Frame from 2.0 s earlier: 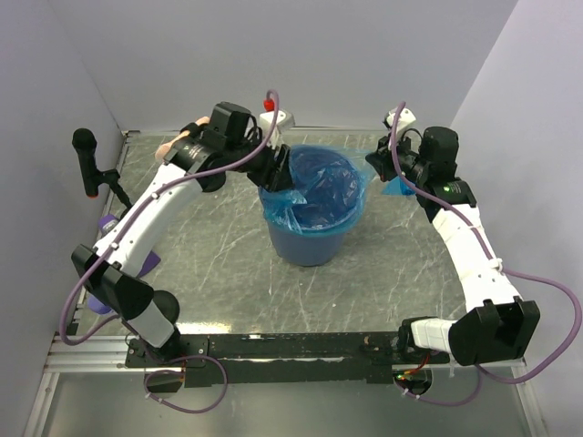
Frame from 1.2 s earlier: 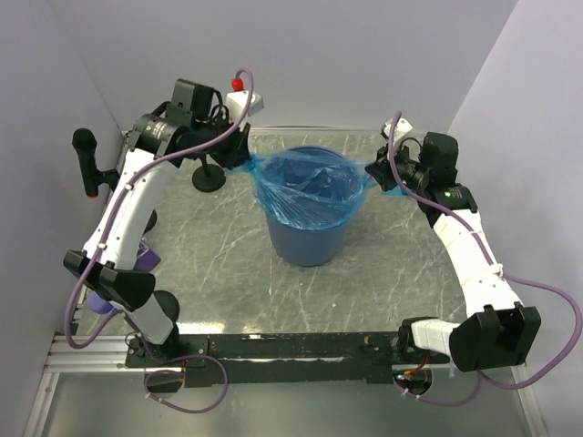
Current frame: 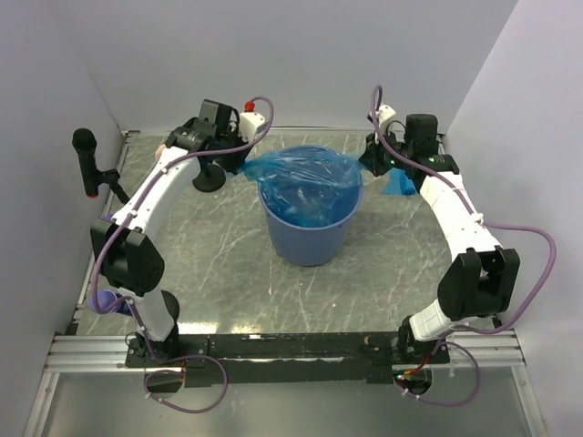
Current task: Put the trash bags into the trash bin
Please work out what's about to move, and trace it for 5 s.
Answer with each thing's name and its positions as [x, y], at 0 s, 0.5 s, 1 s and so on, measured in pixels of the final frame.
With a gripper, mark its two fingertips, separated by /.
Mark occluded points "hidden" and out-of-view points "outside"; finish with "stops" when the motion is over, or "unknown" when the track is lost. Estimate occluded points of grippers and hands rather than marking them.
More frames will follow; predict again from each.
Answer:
robot's left gripper: [242, 166]/[242, 166] [237, 184]/[237, 184] [231, 187]/[238, 194] [238, 191]/[244, 199] [239, 186]/[245, 194] [243, 191]/[248, 199] [246, 199]/[250, 207] [243, 203]/[247, 211] [261, 169]/[263, 189] [285, 194]/[284, 209] [281, 211]/[281, 211]
robot's right gripper: [360, 162]/[360, 162] [369, 181]/[373, 179] [350, 166]/[357, 155] [311, 161]/[315, 146] [308, 167]/[309, 159] [318, 175]/[318, 175] [330, 211]/[330, 211] [332, 236]/[332, 236] stops

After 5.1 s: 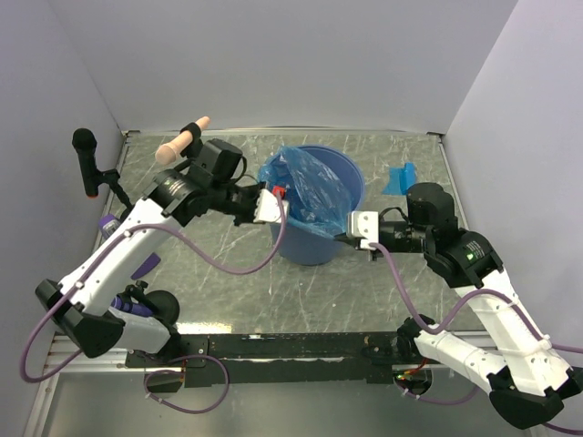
translucent blue trash bag: [303, 193] [301, 201] [303, 205] [303, 206] [303, 201] [304, 198] [305, 197] [309, 196] [322, 190] [319, 186] [319, 177]
blue plastic trash bin: [311, 205] [312, 204] [312, 204] [313, 203] [314, 200] [314, 198] [314, 197] [316, 195] [327, 187] [326, 186] [324, 180]
robot's left gripper: [278, 216]/[278, 216] [276, 245]/[276, 245] [276, 241]/[275, 250] [267, 196]/[268, 214] [276, 176]/[276, 195] [271, 171]/[270, 190] [285, 162]/[280, 180] [307, 172]/[304, 180] [321, 165]/[321, 165] [330, 141]/[330, 141] [334, 128]/[334, 128]
robot's right gripper: [334, 238]/[334, 238] [333, 254]/[333, 254] [342, 245]/[343, 240] [340, 252]/[349, 228] [336, 249]/[349, 226] [335, 230]/[346, 217] [338, 228]/[351, 214] [354, 207]/[367, 197] [360, 207]/[376, 192] [338, 215]/[358, 190] [334, 184]/[361, 164]

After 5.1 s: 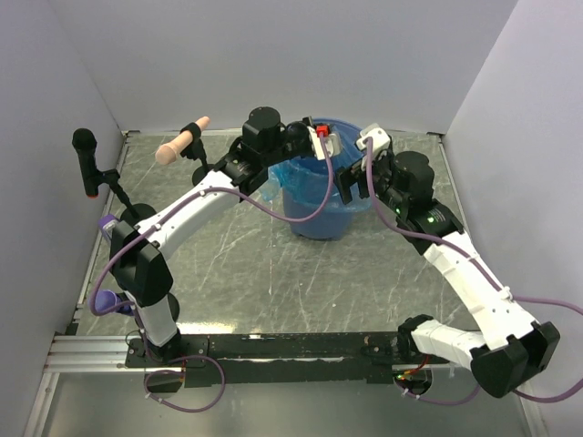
translucent blue trash bag: [319, 175] [318, 177] [312, 186] [312, 186] [313, 184] [321, 179] [324, 175] [319, 171] [317, 170] [315, 168] [313, 167]
robot's left gripper: [334, 126]/[334, 126] [332, 127]/[332, 127] [329, 132]/[329, 132] [328, 131]/[328, 131] [325, 130]/[325, 130] [324, 127]/[324, 127] [321, 117]/[322, 118] [307, 121]/[307, 121] [315, 118]/[315, 119] [320, 120]/[321, 121] [319, 120]/[320, 120]
robot's right gripper: [334, 177]/[363, 158] [333, 176]/[361, 158] [327, 174]/[356, 155] [315, 183]/[342, 163] [340, 181]/[369, 163] [368, 180]/[388, 168] [374, 172]/[380, 169] [373, 166]/[373, 166] [376, 157]/[376, 157] [363, 154]/[377, 146] [334, 151]/[356, 134]

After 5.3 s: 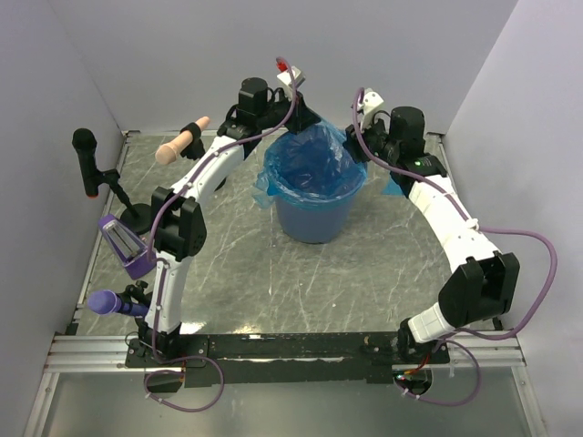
translucent blue trash bag: [312, 166] [314, 164] [314, 164] [315, 165] [319, 168] [325, 170] [323, 169] [322, 168] [322, 168] [318, 175] [319, 180]
blue plastic trash bin: [314, 185] [316, 184] [316, 183] [317, 184] [322, 186] [326, 188] [325, 188] [323, 188] [323, 187] [320, 191] [320, 195]
robot's left gripper: [320, 118]/[320, 119] [317, 116]/[321, 120] [316, 121]/[316, 121] [317, 123]/[317, 123] [317, 125]/[317, 125] [319, 129]/[319, 129] [316, 130]/[316, 130] [316, 126]/[316, 126] [314, 125]/[314, 125] [317, 131]/[317, 131] [311, 161]/[311, 161]
robot's right gripper: [344, 144]/[355, 136] [362, 139]/[362, 139] [356, 144]/[356, 144] [359, 143]/[359, 143] [357, 143]/[357, 143] [359, 140]/[359, 140] [357, 138]/[357, 138] [354, 137]/[354, 137] [362, 135]/[362, 135] [350, 159]/[350, 159] [346, 169]/[346, 169]

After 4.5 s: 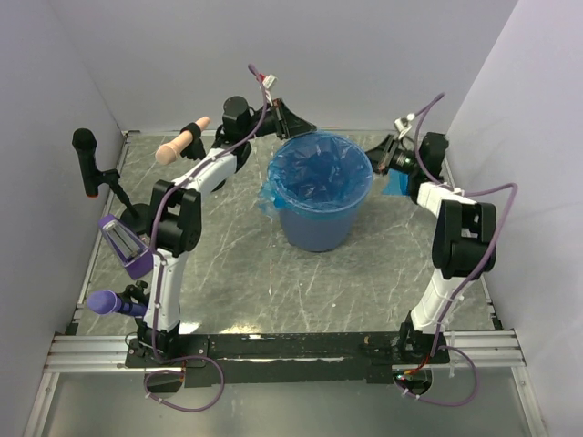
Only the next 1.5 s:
robot's left gripper: [317, 131]/[317, 131] [311, 161]/[311, 161] [299, 168]/[303, 166] [261, 145]/[272, 147]
robot's right gripper: [350, 159]/[350, 159] [346, 169]/[346, 169] [353, 163]/[356, 165] [382, 151]/[400, 148]

